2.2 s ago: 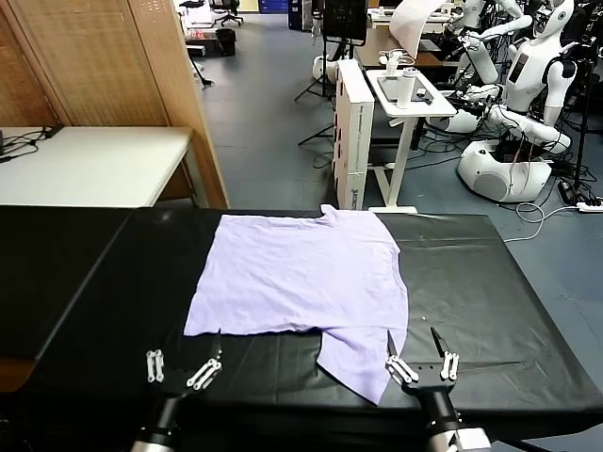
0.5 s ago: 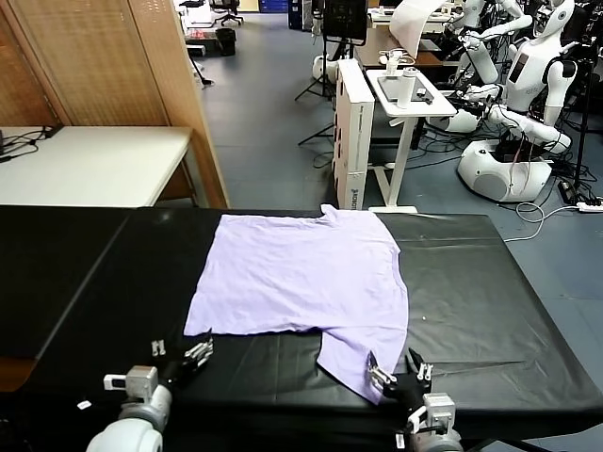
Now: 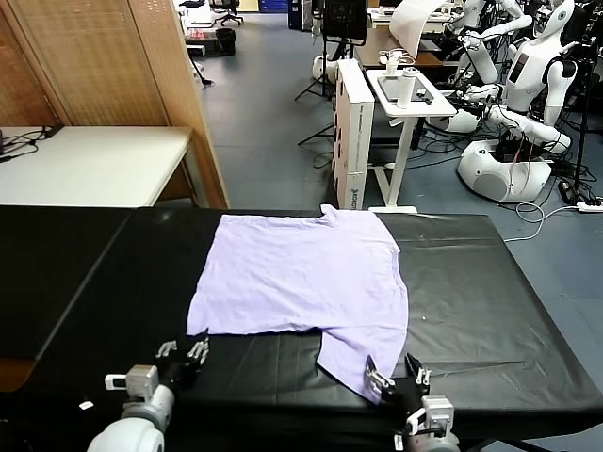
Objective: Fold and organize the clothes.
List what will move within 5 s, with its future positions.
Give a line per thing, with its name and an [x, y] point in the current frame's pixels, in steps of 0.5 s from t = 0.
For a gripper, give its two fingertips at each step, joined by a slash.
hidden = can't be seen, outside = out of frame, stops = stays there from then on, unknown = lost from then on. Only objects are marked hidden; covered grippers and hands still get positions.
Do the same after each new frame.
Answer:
lavender T-shirt: [307, 285] [308, 285] [307, 286] [307, 290] [308, 302] [310, 317] [307, 309] [307, 292] stops
robot's left gripper: [193, 327]/[213, 327] [201, 327]/[208, 327] [200, 329]/[205, 329] [198, 332]/[202, 332] [187, 355]/[191, 355] [178, 353]/[182, 353] [173, 323]/[177, 323] [177, 302]/[180, 302] [184, 293]/[187, 292] [190, 287]/[193, 287] [196, 284]/[199, 284]
robot's right gripper: [405, 353]/[366, 353] [391, 352]/[377, 352] [390, 349]/[386, 349] [397, 357]/[393, 356] [415, 394]/[411, 394] [414, 373]/[410, 372] [415, 319]/[411, 318] [414, 303]/[411, 301] [407, 299]/[404, 297] [408, 300]/[406, 299] [407, 294]/[404, 293]

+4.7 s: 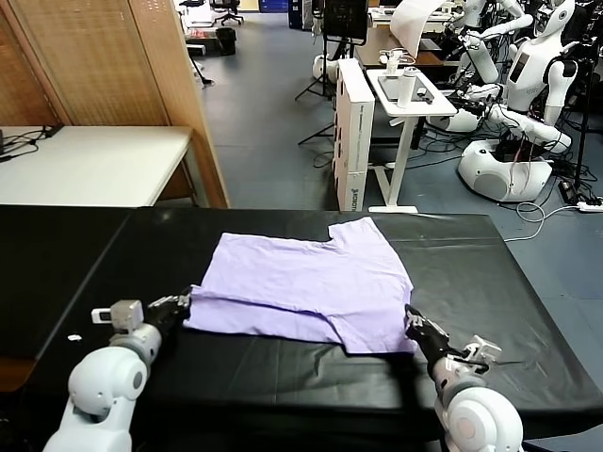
lavender T-shirt: [306, 289] [306, 288] [306, 288] [306, 287] [306, 287] [306, 287] [306, 287] [305, 288] [304, 299] [303, 312] [302, 323]
robot's left gripper: [194, 285]/[197, 285] [196, 283]/[199, 283] [196, 281]/[199, 281] [196, 284]/[200, 284] [169, 293]/[205, 294] [168, 315]/[205, 315] [168, 318]/[204, 316] [183, 323]/[198, 322] [186, 337]/[190, 337] [174, 355]/[178, 356] [165, 364]/[183, 368]
robot's right gripper: [408, 297]/[405, 296] [406, 291]/[404, 290] [406, 286]/[403, 285] [413, 294]/[395, 286] [436, 309]/[399, 302] [430, 333]/[392, 334] [422, 337]/[384, 339] [408, 340]/[394, 341] [411, 352]/[407, 353] [416, 364]/[412, 365] [436, 364]/[397, 369]

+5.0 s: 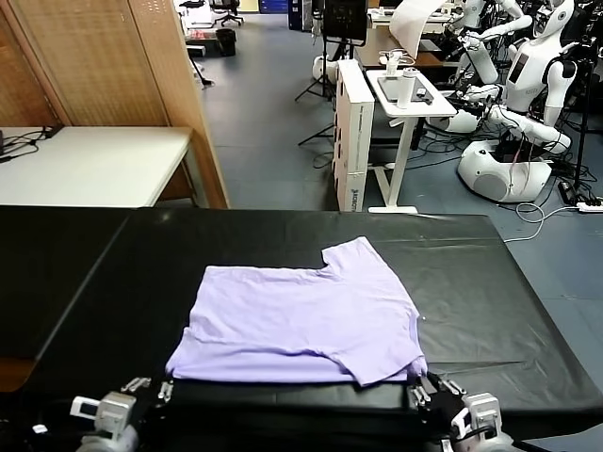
robot's left gripper: [165, 364]/[183, 368] [144, 350]/[188, 357] [154, 295]/[195, 293] [166, 266]/[203, 267] [180, 261]/[214, 267] [195, 265]/[227, 270] [200, 269]/[230, 273] [211, 270]/[226, 272] [214, 268]/[220, 269] [211, 267]/[214, 267] [203, 278]/[207, 279]
robot's right gripper: [436, 364]/[397, 369] [454, 342]/[411, 338] [442, 281]/[405, 282] [403, 247]/[371, 252] [390, 241]/[360, 245] [387, 242]/[358, 246] [378, 249]/[359, 252] [370, 253]/[365, 253] [368, 253]/[366, 253] [371, 252]/[368, 252] [377, 267]/[374, 268]

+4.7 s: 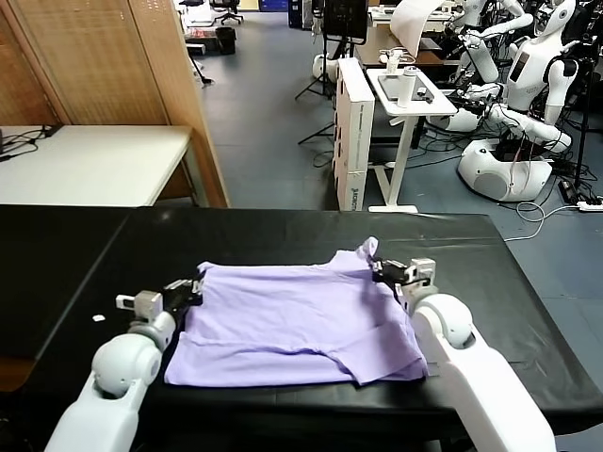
lavender T-shirt: [301, 322] [301, 331] [301, 339] [300, 344] [298, 345] [296, 347] stops
robot's left gripper: [207, 268]/[210, 269] [203, 289]/[207, 289] [206, 303]/[210, 304] [205, 312]/[208, 313] [204, 316]/[208, 317] [200, 316]/[204, 316] [185, 321]/[205, 325] [169, 326]/[208, 332] [175, 339]/[213, 336] [179, 341]/[215, 336] [198, 340]/[209, 338]
robot's right gripper: [373, 255]/[370, 255] [384, 279]/[380, 279] [386, 295]/[382, 296] [384, 310]/[381, 311] [384, 320]/[380, 321] [381, 327]/[378, 327] [378, 331]/[374, 331] [391, 320]/[361, 325] [393, 311]/[356, 317] stops

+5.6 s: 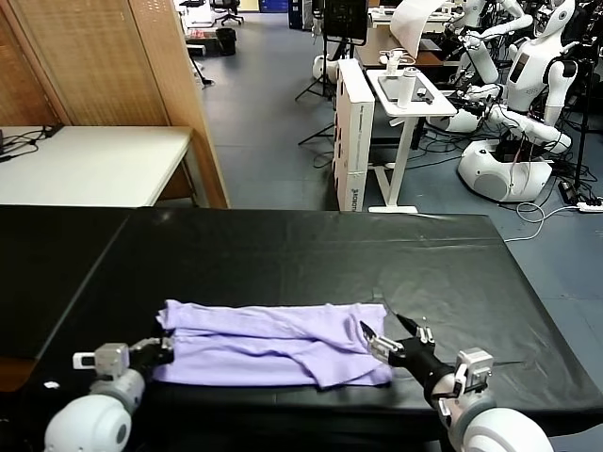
lavender T-shirt: [273, 345] [269, 340] [265, 336] [270, 333] [281, 332] [284, 334] [286, 337] stops
robot's left gripper: [183, 329]/[188, 329] [137, 293]/[142, 293] [192, 287]/[197, 287] [246, 290]/[251, 291] [292, 300]/[296, 301] [314, 299]/[318, 301] [321, 313]/[325, 316] [325, 322]/[342, 331] [327, 298]/[362, 314] [287, 317]/[322, 335] [294, 320]/[329, 340]
robot's right gripper: [399, 311]/[361, 316] [400, 311]/[363, 316] [405, 314]/[367, 317] [410, 313]/[372, 314] [417, 313]/[379, 313] [415, 318]/[376, 318] [412, 320]/[374, 320] [411, 321]/[372, 321] [407, 321]/[369, 321] [389, 309]/[353, 314] [366, 300]/[331, 306]

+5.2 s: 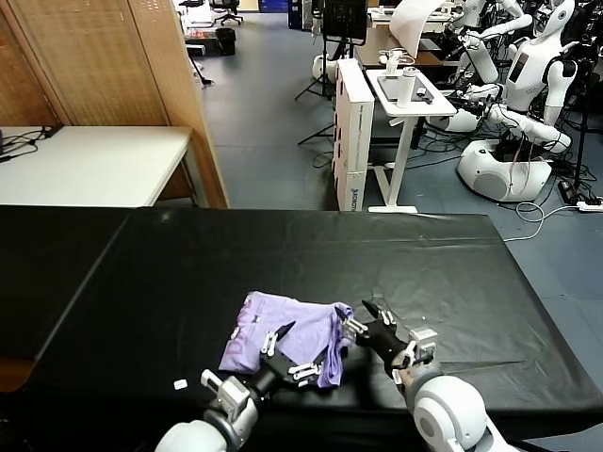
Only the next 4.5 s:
lavender T-shirt: [286, 339] [288, 340] [288, 341] [288, 341] [288, 341] [286, 338] [282, 333] [278, 329] [198, 312] [185, 308]
robot's left gripper: [298, 322]/[333, 346] [304, 324]/[338, 352] [314, 333]/[346, 363] [315, 323]/[350, 353] [256, 294]/[293, 310] [229, 325]/[261, 329] [249, 330]/[269, 331] [240, 311]/[245, 311] [126, 242]/[133, 244] [234, 308]/[239, 312]
robot's right gripper: [365, 298]/[333, 305] [370, 297]/[337, 306] [371, 295]/[339, 304] [373, 285]/[339, 293] [382, 275]/[345, 281] [385, 274]/[346, 279] [387, 274]/[348, 279] [391, 275]/[352, 279] [393, 276]/[355, 280] [395, 281]/[357, 284]

